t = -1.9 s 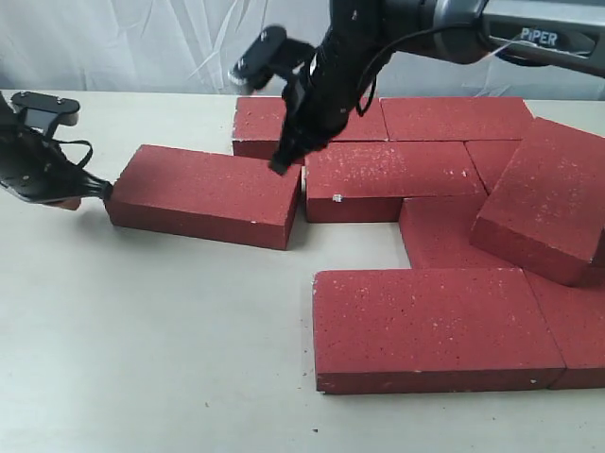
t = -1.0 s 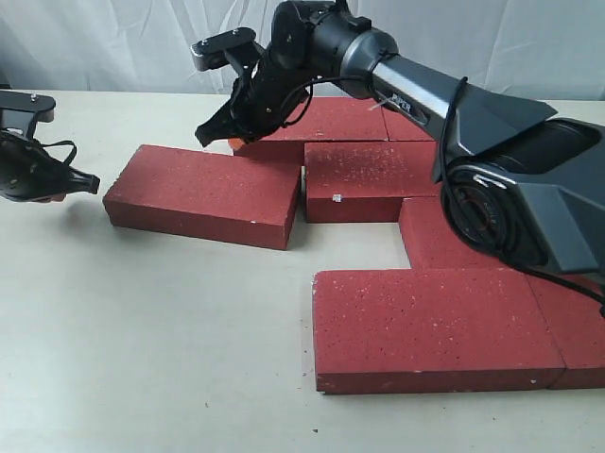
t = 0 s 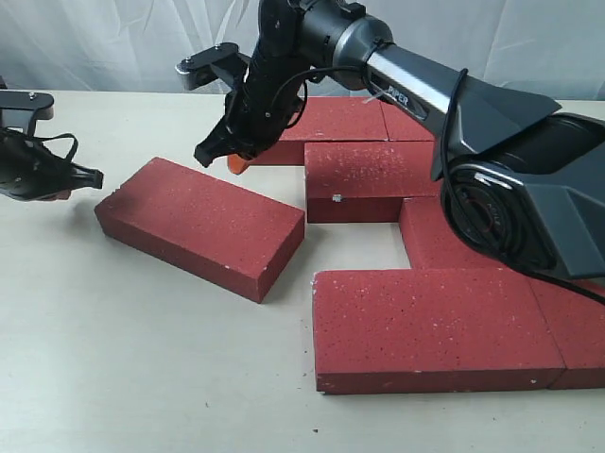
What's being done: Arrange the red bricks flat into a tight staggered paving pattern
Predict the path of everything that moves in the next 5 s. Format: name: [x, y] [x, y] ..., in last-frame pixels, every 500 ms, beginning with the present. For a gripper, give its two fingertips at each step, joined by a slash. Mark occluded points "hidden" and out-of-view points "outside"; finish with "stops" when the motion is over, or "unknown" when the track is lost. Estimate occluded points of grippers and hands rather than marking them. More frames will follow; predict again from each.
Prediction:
red brick: [201, 226] [201, 226] [200, 223] [200, 223] [199, 223] [202, 230] [209, 243] [208, 239] stops
robot's left gripper: [70, 192]/[70, 192] [109, 193]/[109, 193] [112, 225]/[113, 225] [110, 196]/[110, 196] [112, 201]/[113, 201] [118, 223]/[118, 223] [115, 257]/[116, 257] [117, 254]/[117, 254] [109, 228]/[110, 228] [95, 211]/[95, 211] [98, 206]/[98, 206]
robot's right gripper: [230, 170]/[231, 170] [229, 158]/[229, 158] [274, 200]/[274, 200] [322, 212]/[322, 212] [311, 230]/[311, 230] [303, 234]/[303, 234] [313, 230]/[313, 230] [330, 237]/[330, 237] [313, 182]/[313, 182] [295, 175]/[296, 175] [290, 179]/[290, 179]

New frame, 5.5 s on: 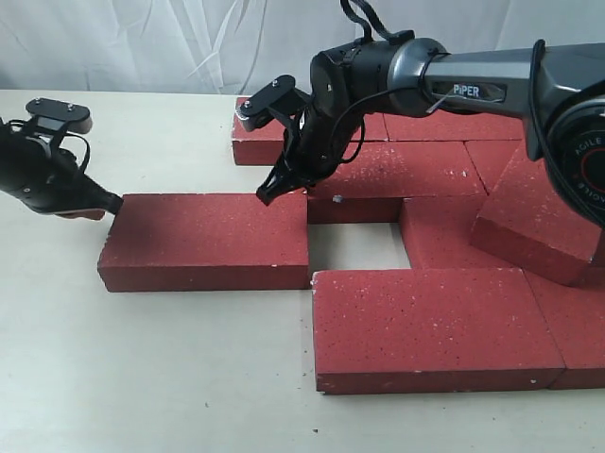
red brick: [207, 240] [208, 241] [205, 245] [209, 248] stops
robot's left gripper: [101, 210]/[102, 210] [120, 231]/[120, 231] [120, 235]/[120, 235] [121, 237]/[122, 237] [121, 238]/[122, 238] [122, 240]/[123, 241] [111, 238]/[111, 238] [112, 238]/[113, 238] [113, 237]/[113, 237] [119, 234]/[119, 234] [110, 227]/[110, 227]
robot's right gripper: [296, 190]/[296, 190] [295, 189]/[295, 189] [291, 195]/[291, 195] [291, 194]/[292, 194] [274, 267]/[274, 267] [275, 238]/[275, 238] [233, 346]/[233, 346] [266, 329]/[266, 329] [282, 305]/[282, 305] [284, 302]/[284, 302] [328, 215]/[328, 215]

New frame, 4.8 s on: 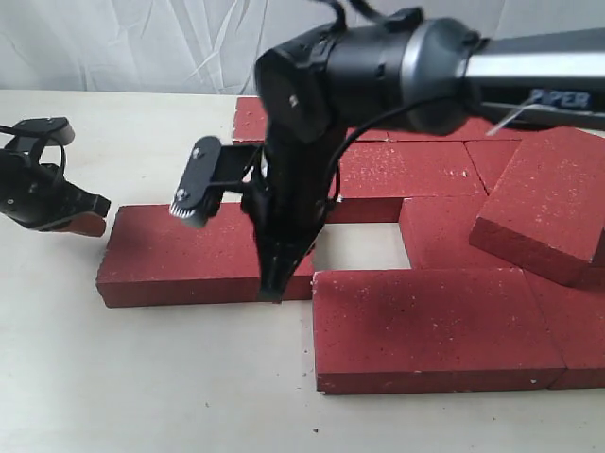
red brick: [207, 251] [207, 251] [207, 251] [209, 248] [211, 245] [211, 245] [211, 245] [215, 244] [227, 246] [236, 247] [245, 248]
robot's left gripper: [104, 231]/[105, 231] [115, 221]/[115, 221] [120, 223]/[121, 223] [133, 218]/[134, 218] [135, 215]/[136, 215] [135, 215]/[136, 215] [135, 215]/[136, 215] [135, 215]/[135, 215] [142, 219]/[143, 219] [145, 216]/[146, 216] [171, 229]/[171, 230]
robot's right gripper: [276, 266]/[276, 266] [374, 204]/[374, 204] [374, 200]/[374, 200] [376, 199]/[376, 199] [315, 270]/[315, 270] [274, 283]/[274, 282] [283, 288]/[283, 287] [286, 284]/[286, 284] [293, 257]/[293, 257] [357, 212]/[357, 212] [340, 207]/[340, 207]

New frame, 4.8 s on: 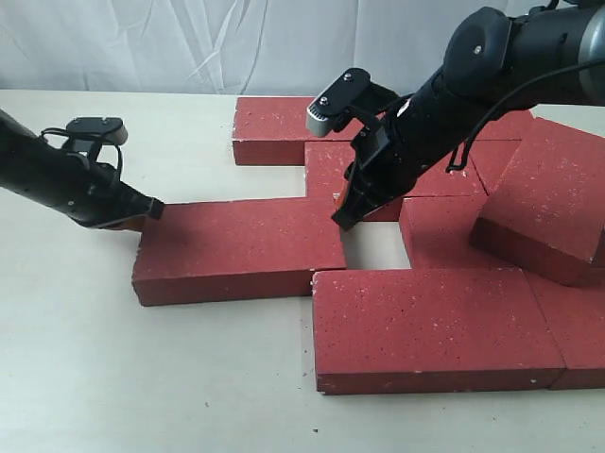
red brick: [240, 248] [252, 247] [265, 246] [284, 245] [302, 242] [304, 241] [307, 242] [311, 243] [315, 243] stops
robot's left gripper: [152, 228]/[152, 228] [184, 227]/[185, 227] [160, 230]/[161, 230] [189, 234]/[189, 234] [210, 233]/[210, 233] [218, 232]/[219, 233] [224, 240]/[224, 240] [226, 239]/[226, 239] [220, 237]/[220, 237] [194, 226]/[194, 226] [338, 217]/[339, 217]
robot's right gripper: [342, 207]/[342, 206] [340, 207]/[340, 207] [340, 207]/[340, 207] [340, 207]/[340, 207] [345, 214]/[345, 214] [370, 205]/[370, 205] [379, 204]/[379, 204] [382, 200]/[382, 200] [381, 187]/[381, 187] [382, 186]/[382, 185] outside

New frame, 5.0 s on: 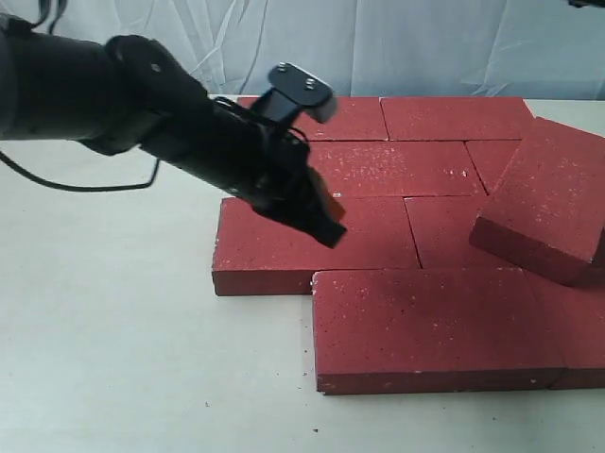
red brick: [553, 198] [553, 198] [553, 198] [553, 198] [554, 192] [552, 174] [510, 153] [403, 137] [282, 123] [190, 126] [117, 142]
robot's left gripper: [338, 217]/[339, 217] [485, 249]/[486, 249] [529, 257]/[529, 258] [531, 269]/[531, 269] [535, 259]/[535, 259] [519, 258]/[519, 259] [453, 208]/[453, 208] [335, 168]/[335, 168] [183, 156]/[183, 156] [73, 120]/[74, 120] [26, 141]/[26, 141]
robot's right gripper: outside outside outside outside [596, 134]/[596, 134] [592, 115]/[592, 115] [569, 104]/[569, 104] [486, 102]/[486, 102] [366, 104]/[366, 104] [265, 137]/[265, 137] [208, 154]/[208, 154]

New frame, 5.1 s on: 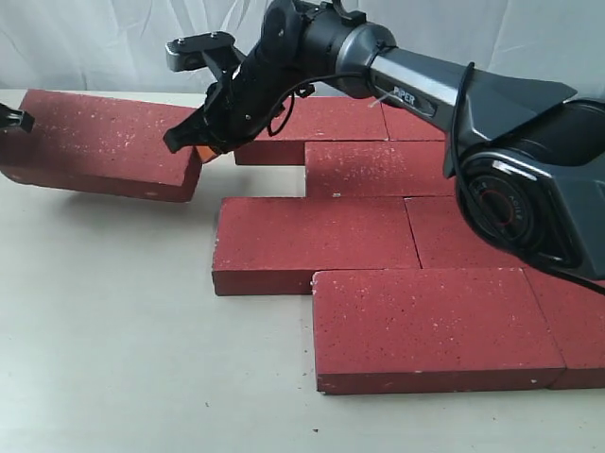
red brick: [102, 145] [115, 165] [129, 185] stops
robot's left gripper: [13, 148]/[13, 148] [32, 182]/[33, 182] [14, 169]/[14, 169] outside [7, 189]/[8, 189] [35, 185]/[36, 185] [38, 181]/[38, 181] [36, 177]/[37, 177] [36, 177]/[37, 177] [46, 127]/[46, 127] [157, 100]/[158, 100]
robot's right gripper: [195, 158]/[195, 158] [223, 169]/[223, 169] [250, 174]/[250, 174] [160, 217]/[160, 217] [163, 229]/[163, 229] [185, 219]/[185, 219] [180, 119]/[180, 119] [204, 135]/[204, 135] [215, 171]/[215, 171] [235, 160]/[235, 160] [291, 183]/[291, 183]

